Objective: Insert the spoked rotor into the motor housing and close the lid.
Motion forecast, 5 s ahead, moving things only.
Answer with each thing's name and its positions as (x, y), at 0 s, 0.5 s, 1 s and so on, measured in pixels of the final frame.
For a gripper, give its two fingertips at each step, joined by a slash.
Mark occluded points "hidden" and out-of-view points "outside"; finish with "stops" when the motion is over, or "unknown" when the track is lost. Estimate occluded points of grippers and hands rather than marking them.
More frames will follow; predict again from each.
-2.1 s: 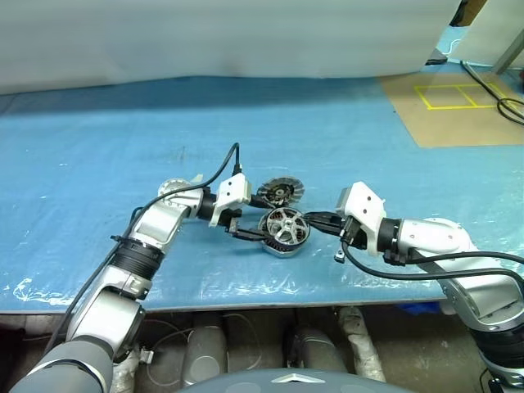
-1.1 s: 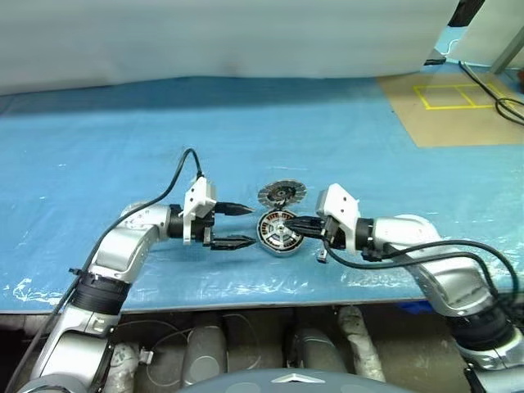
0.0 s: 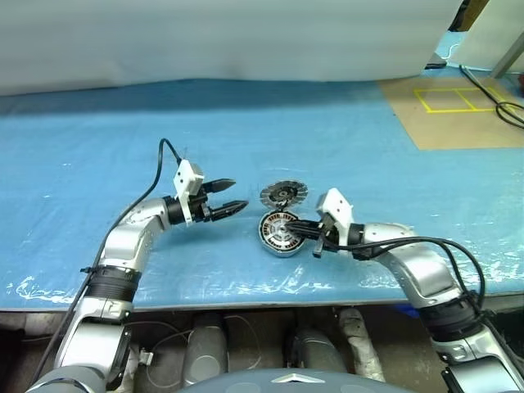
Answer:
round metal lid: (284, 195) (285, 195) (286, 198) (290, 212) (295, 225) (295, 231) (291, 233) (287, 232) (285, 230) (281, 228) (276, 224)
left gripper: (237, 182)/(249, 202) (264, 169)/(271, 179) (294, 168)/(294, 170) (296, 191)/(296, 194) (299, 214)/(298, 217) (295, 238)/(294, 242) (287, 228)/(286, 231) (260, 219)/(260, 222) (242, 224)/(242, 227) (242, 220)/(243, 223) (242, 218)/(243, 221)
right gripper: (284, 225)/(286, 223) (302, 226)/(303, 224) (311, 231)/(313, 228) (314, 223)/(316, 220) (316, 215)/(319, 212) (315, 218)/(316, 215) (311, 215)/(313, 213) (293, 224)/(304, 206) (280, 238)/(293, 207) (275, 238)/(284, 210) (270, 233)/(278, 208)

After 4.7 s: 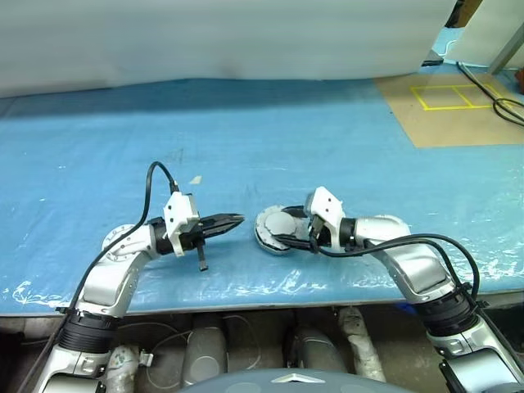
round motor housing: (277, 232) (272, 227) (266, 222) (260, 217) (255, 213) (252, 210) (249, 206) (256, 208) (259, 210) stops
round metal lid: (278, 227) (275, 223) (269, 217) (263, 212) (257, 208) (254, 205) (250, 202) (257, 204) (260, 205) stops
left gripper: (244, 216)/(245, 219) (242, 219)/(242, 222) (235, 219)/(236, 221) (229, 219)/(230, 221) (222, 216)/(223, 219) (220, 216)/(220, 219) (217, 216)/(218, 219) (230, 207)/(231, 209) (241, 201)/(242, 204) (245, 203)/(246, 206) (246, 202)/(247, 204)
right gripper: (273, 236)/(281, 210) (268, 232)/(277, 206) (261, 225)/(271, 201) (255, 218)/(266, 196) (249, 213)/(261, 194) (244, 212)/(258, 194) (240, 210)/(255, 194) (247, 212)/(260, 192) (251, 212)/(262, 190) (251, 212)/(262, 190) (253, 198)/(268, 178)

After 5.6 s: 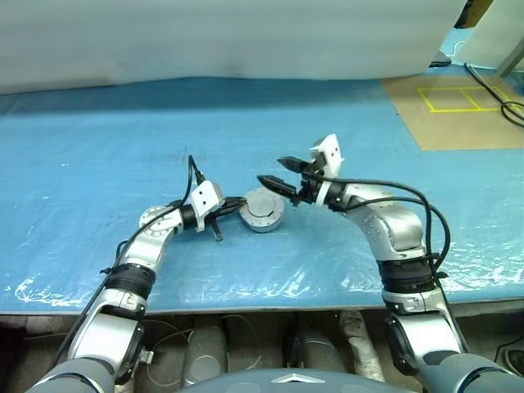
round motor housing: (261, 211) (261, 211) (261, 211) (259, 210) (254, 206) (254, 198) (245, 157) (235, 145) (231, 147) stops
round metal lid: (262, 206) (262, 206) (262, 206) (259, 206) (254, 202) (255, 195) (246, 153) (235, 141) (231, 143) stops
left gripper: (246, 199)/(247, 201) (246, 199)/(247, 201) (246, 199)/(247, 201) (244, 198)/(245, 201) (243, 192)/(245, 195) (226, 182)/(228, 184) (214, 171)/(212, 176) (202, 156)/(211, 168) (228, 140)/(230, 164) (244, 130)/(240, 156) (239, 129)/(236, 153)
right gripper: (257, 177)/(277, 160) (266, 193)/(278, 190) (265, 213)/(269, 219) (266, 217)/(268, 222) (261, 213)/(264, 219) (261, 206)/(264, 212) (253, 167)/(256, 174) (244, 155)/(247, 163) stops

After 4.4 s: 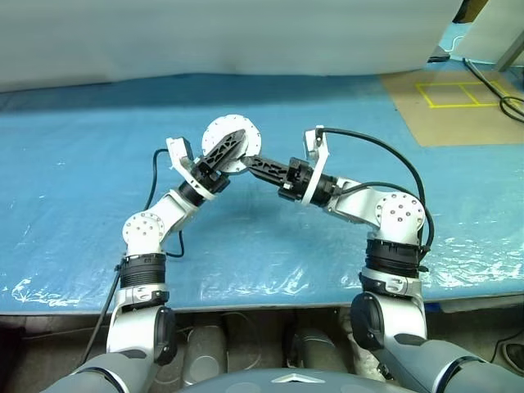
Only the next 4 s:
round motor housing: (232, 148) (231, 150) (228, 143) (176, 149) (161, 165) (159, 167) (153, 169) (144, 170) (143, 171)
round metal lid: (232, 144) (231, 147) (228, 140) (176, 146) (161, 161) (158, 163) (152, 165) (144, 167) (143, 168)
left gripper: (245, 129)/(241, 156) (240, 130)/(237, 154) (237, 124)/(233, 147) (183, 132)/(185, 151) (168, 147)/(170, 163) (141, 125)/(143, 138) (156, 125)/(168, 136) (204, 142)/(230, 152) (204, 139)/(230, 147)
right gripper: (241, 159)/(244, 165) (241, 160)/(244, 167) (242, 149)/(250, 159) (242, 151)/(247, 156) (243, 154)/(246, 157) (262, 146)/(266, 151) (286, 147)/(296, 149) (305, 156)/(325, 152) (308, 156)/(328, 152)

